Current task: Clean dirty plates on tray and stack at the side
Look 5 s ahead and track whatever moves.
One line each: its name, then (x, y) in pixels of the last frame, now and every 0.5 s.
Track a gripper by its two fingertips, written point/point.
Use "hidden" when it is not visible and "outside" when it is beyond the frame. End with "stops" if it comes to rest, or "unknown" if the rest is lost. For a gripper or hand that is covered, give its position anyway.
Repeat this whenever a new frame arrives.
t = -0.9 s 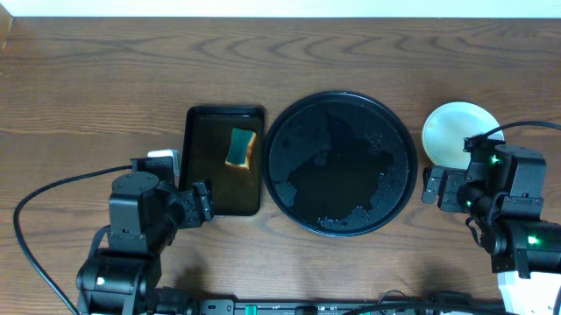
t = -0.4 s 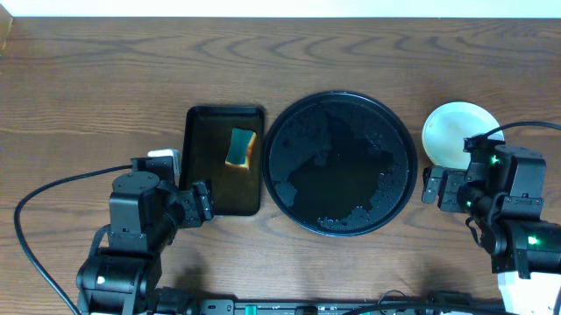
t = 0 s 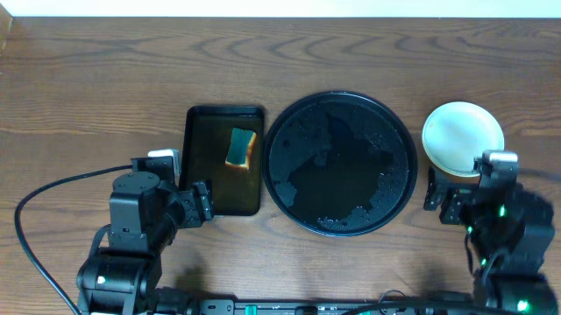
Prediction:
robot's left gripper: (168, 185)/(207, 183) (168, 186)/(207, 183) (168, 186)/(207, 183) (168, 186)/(207, 183) (168, 186)/(207, 183) (156, 191)/(194, 186) (155, 179)/(192, 175) stops
robot's right gripper: (431, 167)/(483, 170) (418, 170)/(471, 166) (407, 180)/(455, 177) stops

